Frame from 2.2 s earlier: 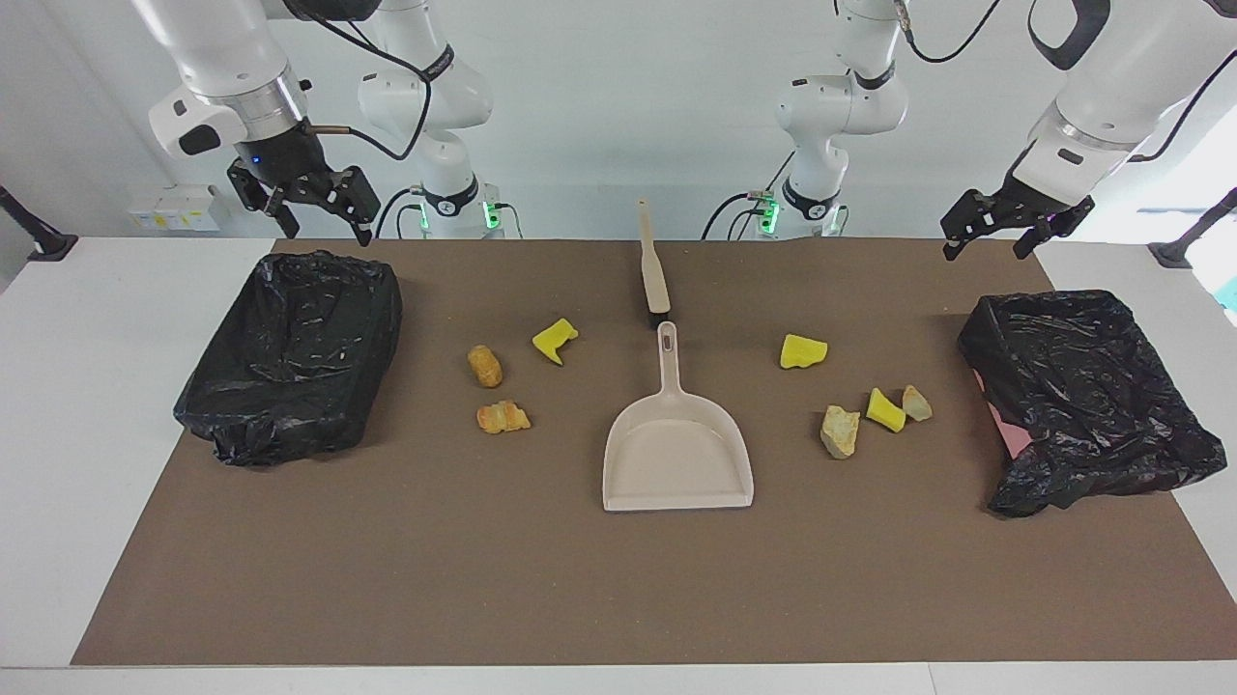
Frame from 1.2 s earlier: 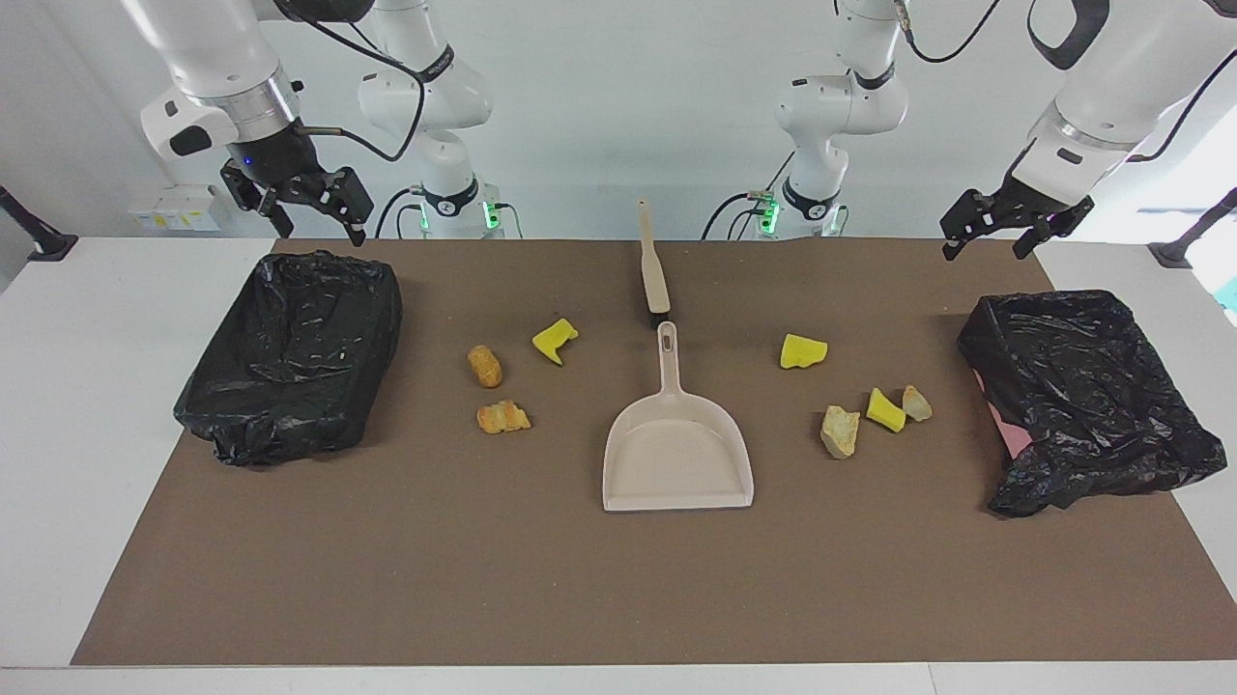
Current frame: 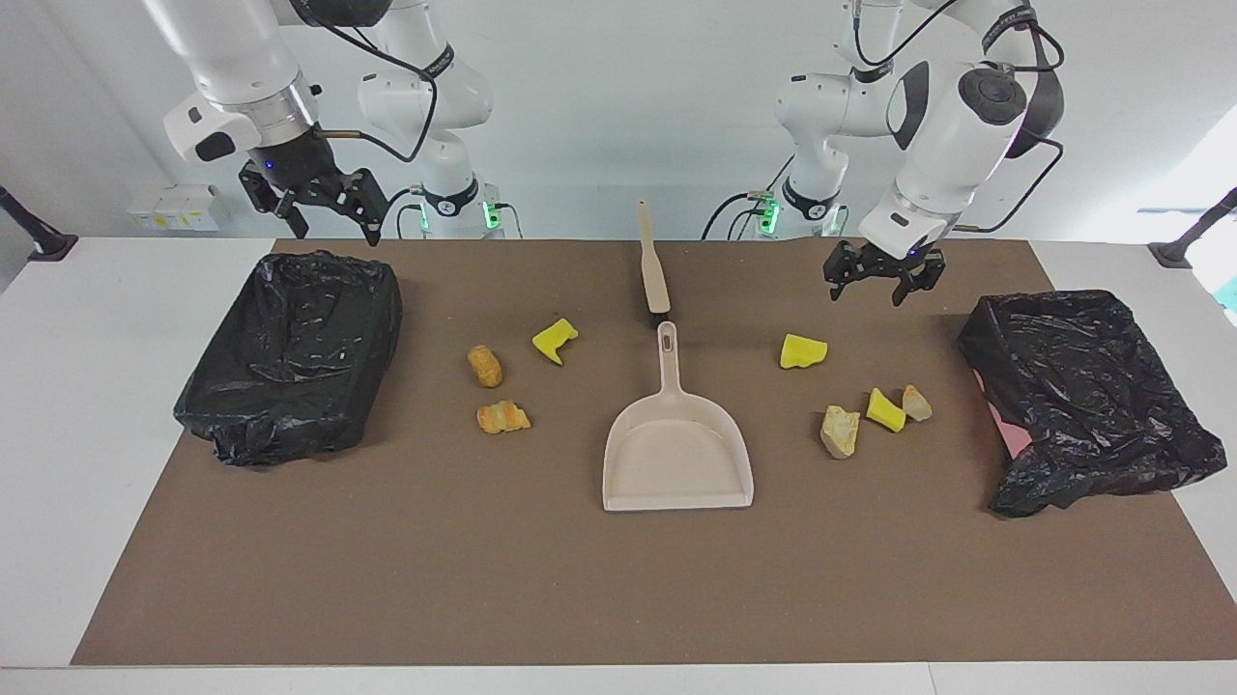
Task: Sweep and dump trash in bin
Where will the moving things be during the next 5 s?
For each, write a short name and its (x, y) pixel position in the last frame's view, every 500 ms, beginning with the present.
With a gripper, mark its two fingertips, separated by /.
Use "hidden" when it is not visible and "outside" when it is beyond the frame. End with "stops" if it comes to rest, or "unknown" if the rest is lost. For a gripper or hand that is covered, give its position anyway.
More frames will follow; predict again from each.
beige dustpan: (677, 446) (677, 446) (677, 446) (677, 446) (677, 446) (675, 448) (661, 464) (661, 457) (654, 422) (646, 391) (637, 372)
beige hand brush with black bristles: (653, 272) (653, 272) (653, 272) (653, 272) hidden hidden hidden hidden (687, 303) (753, 335) (841, 365)
robot's left gripper: (836, 298)/(893, 302) (769, 313)/(820, 318) (704, 291)/(752, 293) (650, 257)/(696, 257) (629, 239)/(673, 238) (624, 232)/(667, 233) (621, 233)/(661, 233) (635, 240)/(647, 239) (663, 264)/(675, 262) (710, 289)/(723, 286) (796, 314)/(809, 310)
robot's right gripper: (309, 235)/(376, 242) (401, 277)/(468, 276) (539, 327)/(598, 324) (607, 340)/(662, 336) (642, 360)/(694, 355) (650, 367)/(682, 364) (641, 383)/(659, 382) (617, 386)/(634, 379) (570, 388)/(578, 373) (559, 375)/(562, 360) (558, 362)/(559, 347)

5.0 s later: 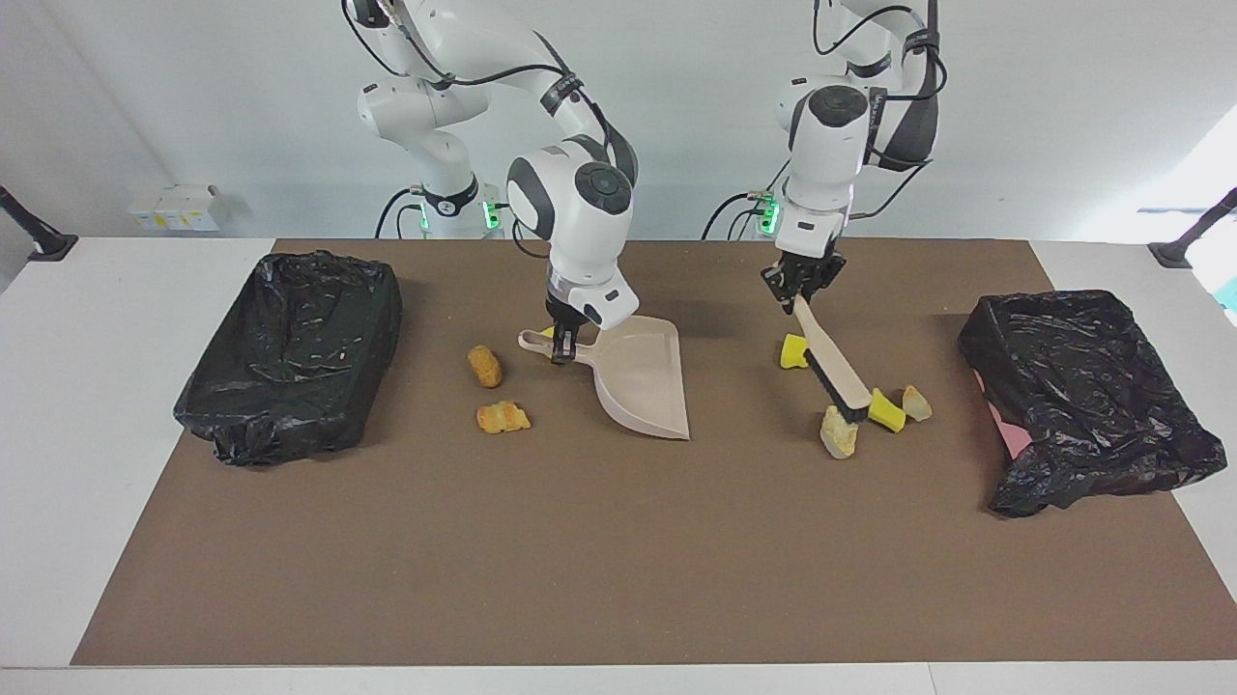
beige hand brush with black bristles: (831, 363) (923, 385) (959, 395) (923, 399) (841, 405) (757, 391) (714, 364) (686, 343) (733, 346) (809, 338) (848, 332)
yellow sponge wedge: (885, 409) (885, 409) (885, 409) (861, 403) (802, 387) (737, 360) (712, 340) (696, 324) stops
large pale bread piece: (839, 430) (839, 430) (839, 430) (824, 431) (787, 432) (721, 432) (702, 422) (693, 415) (704, 427) (720, 431) (726, 432)
small pale bread piece: (916, 404) hidden (916, 404) (887, 404) (816, 404) (733, 391) (692, 375) (661, 361) stops
robot's left gripper: (786, 312)/(799, 308) (888, 334)/(902, 330) (949, 339)/(963, 336) (899, 355)/(913, 354) (835, 361)/(849, 363) (750, 342)/(764, 344) (704, 316)/(717, 318) (679, 302)/(692, 303) (713, 300)/(727, 299) (777, 292)/(790, 288) (814, 289)/(825, 283)

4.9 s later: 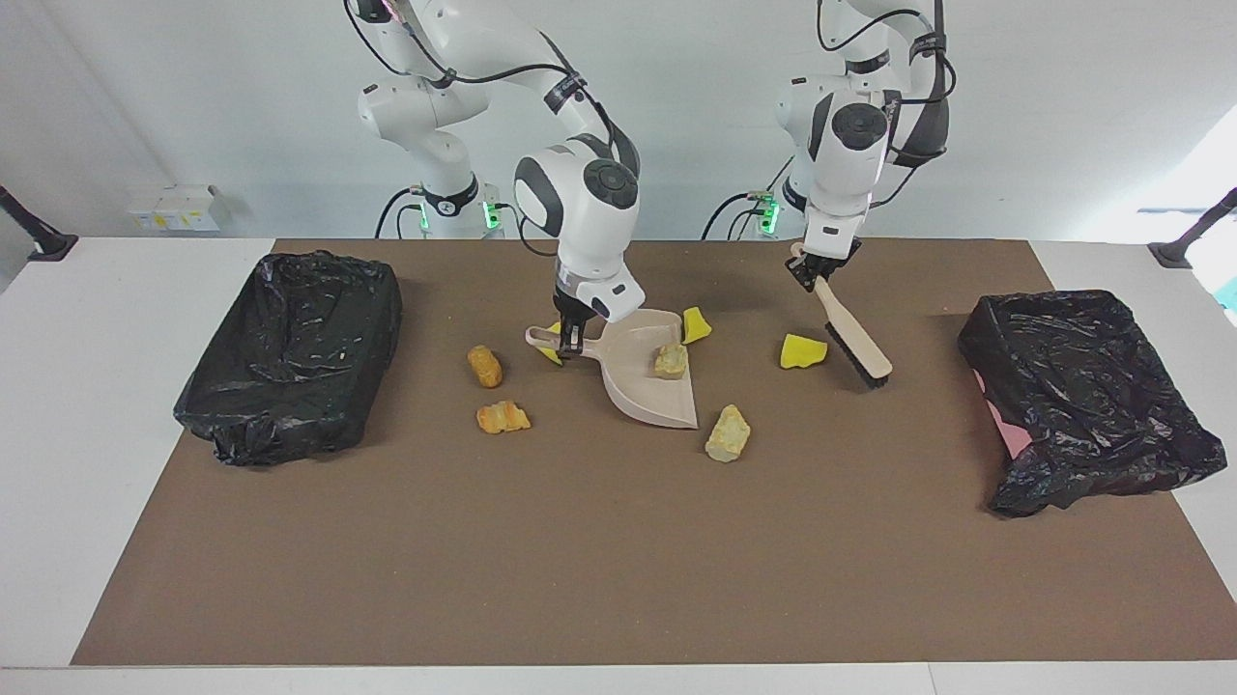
beige hand brush with black bristles: (850, 332) (840, 330) (778, 327) (710, 322) (687, 331) (717, 361) (766, 410) (778, 453) (757, 441) (743, 406) (706, 370)
yellow sponge chunk: (802, 351) (802, 351) (753, 358) (691, 364) (657, 370) (660, 387) (661, 390) (661, 390) (661, 390) (660, 390) (645, 379)
yellow sponge wedge: (694, 324) (694, 324) (694, 324) (675, 324) (644, 326) stops
large pale bread piece: (727, 432) (723, 432) (725, 432) (725, 432) (725, 432) (725, 432) (725, 432) (725, 432) (722, 427) (710, 400) (680, 366)
small pale bread piece: (669, 361) (669, 361) (669, 361) (655, 359) (634, 357) stops
robot's left gripper: (809, 290)/(820, 285) (800, 289)/(812, 284) (748, 287)/(760, 284) (681, 275)/(693, 275) (641, 281)/(653, 281) (677, 310)/(689, 309) (744, 344)/(759, 344) (787, 405)/(802, 408) (781, 388)/(794, 396) (778, 354)/(790, 362) (737, 328)/(749, 334)

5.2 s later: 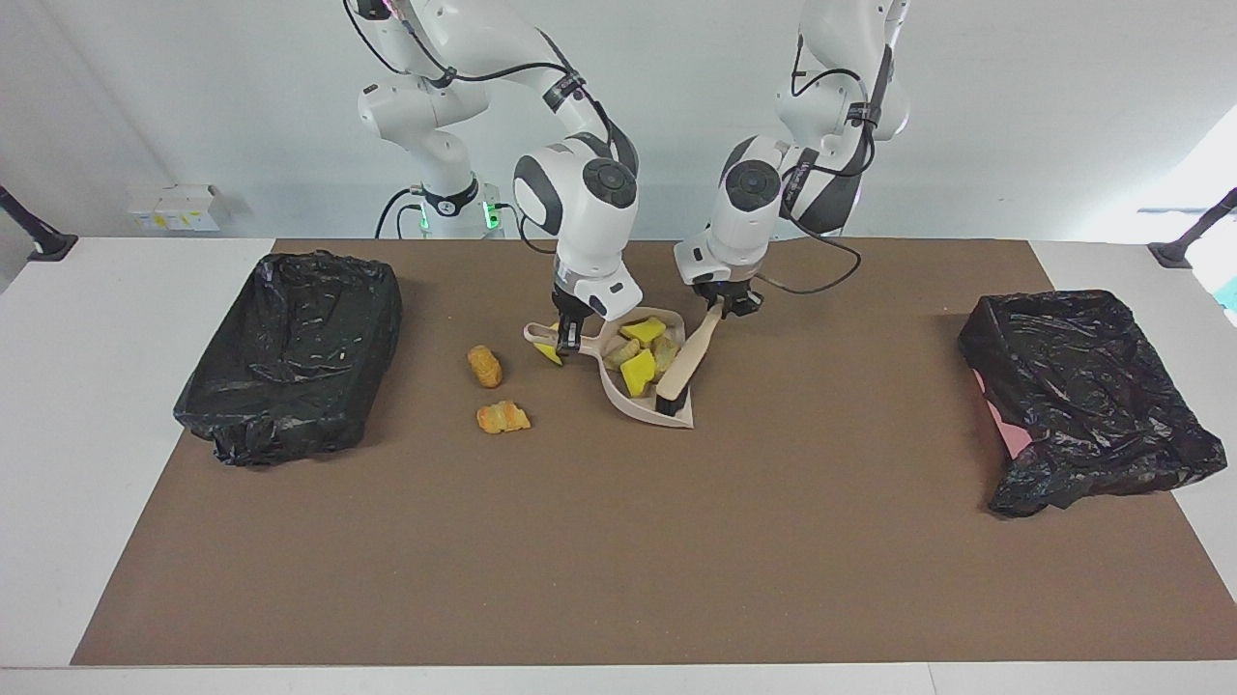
beige dustpan: (640, 365) (640, 365) (640, 365) (630, 368) (572, 356) (466, 330) (347, 301) (274, 276) (250, 286) (252, 302) (254, 301)
beige hand brush with black bristles: (688, 357) (685, 351) (735, 365) (770, 362) (773, 360) (765, 353) (730, 337) (699, 321) stops
yellow sponge chunk: (638, 373) (631, 366) (646, 384) (636, 387) (577, 378) (468, 353) (341, 320) (265, 294) (249, 306) (277, 335) (311, 358)
yellow sponge wedge: (644, 330) (640, 328) (640, 330) (634, 333) (581, 321) (485, 293) (369, 264) (295, 243) (274, 254) (280, 275) (291, 282)
large pale bread piece: (667, 353) (660, 350) (669, 359) (662, 362) (608, 350) (506, 324) (385, 291) (312, 269) (295, 283) (322, 306) (354, 317)
small pale bread piece: (622, 353) (619, 348) (626, 357) (618, 360) (561, 350) (457, 325) (337, 295) (263, 269) (244, 279) (273, 304) (317, 325)
robot's left gripper: (711, 311)/(723, 317) (690, 300)/(703, 303) (714, 313)/(727, 312) (737, 309)/(750, 306) (738, 307)/(751, 305) (739, 307)/(752, 304) (701, 286)/(714, 285) (674, 278)/(689, 277) (670, 293)/(713, 286) (686, 314)/(730, 306) (715, 323)/(764, 326)
robot's right gripper: (562, 354)/(563, 340) (562, 354)/(563, 340) (562, 354)/(563, 340) (554, 361)/(555, 346) (491, 355)/(493, 340) (373, 322)/(379, 307) (238, 299)/(246, 285) (161, 262)/(170, 249) (140, 275)/(145, 261) (139, 286)/(143, 270) (163, 260)/(169, 245)

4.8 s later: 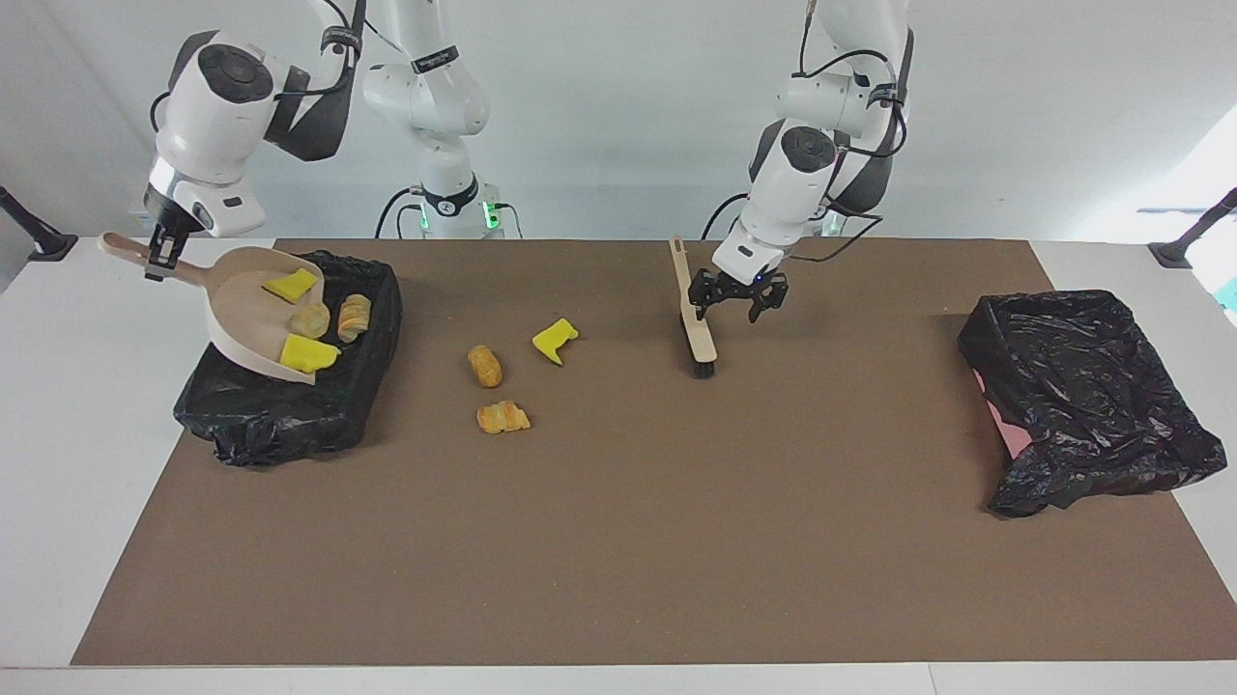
beige dustpan: (257, 307) (250, 291) (242, 272) (253, 272) (306, 300) (386, 350) (491, 425) (597, 470) (669, 485) (706, 486) (715, 486)
yellow sponge chunk: (307, 353) (316, 364) (298, 372) stops
small pale bread piece: (309, 320) (329, 331) (331, 334) (331, 334) hidden (331, 334) stops
robot's left gripper: (701, 319)/(749, 320) (755, 331)/(803, 330) (817, 329)/(866, 323) (832, 331)/(883, 323) (873, 337)/(920, 324) stops
robot's right gripper: (153, 276)/(158, 260) (160, 243)/(165, 227) (163, 204)/(169, 188) (158, 193)/(166, 179) (212, 226)/(226, 215) (296, 263)/(315, 255) (439, 331)/(459, 325) (563, 374)/(582, 371) (649, 392)/(668, 391) (686, 393)/(704, 392) (693, 397)/(711, 396)

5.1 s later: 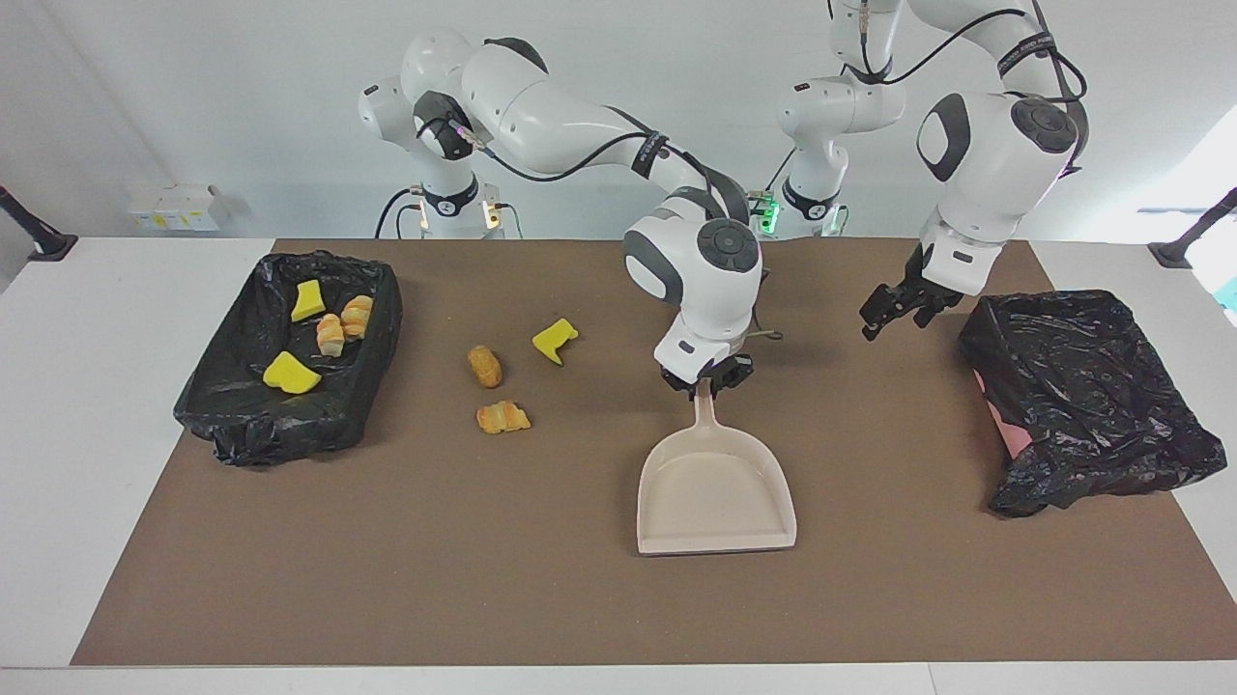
beige hand brush with black bristles: hidden hidden (694, 320) (694, 320) (694, 320) (694, 320) (689, 315) (646, 291) (565, 289) (468, 313) (453, 331)
robot's left gripper: (871, 337)/(919, 324) (871, 337)/(919, 324) (871, 337)/(919, 324) (871, 337)/(919, 324) (871, 334)/(920, 324) (847, 334)/(899, 327) (811, 360)/(867, 361) (721, 385)/(775, 389) (686, 390)/(740, 395) (675, 394)/(725, 399) (694, 402)/(713, 403)
robot's right gripper: (693, 397)/(711, 397) (688, 394)/(721, 392) (694, 335)/(735, 335) (675, 273)/(717, 272) (664, 265)/(702, 261) (665, 264)/(689, 262) (671, 262)/(684, 261) (642, 234)/(655, 234) (561, 221)/(574, 224) (498, 249)/(511, 255) (473, 267)/(486, 272)

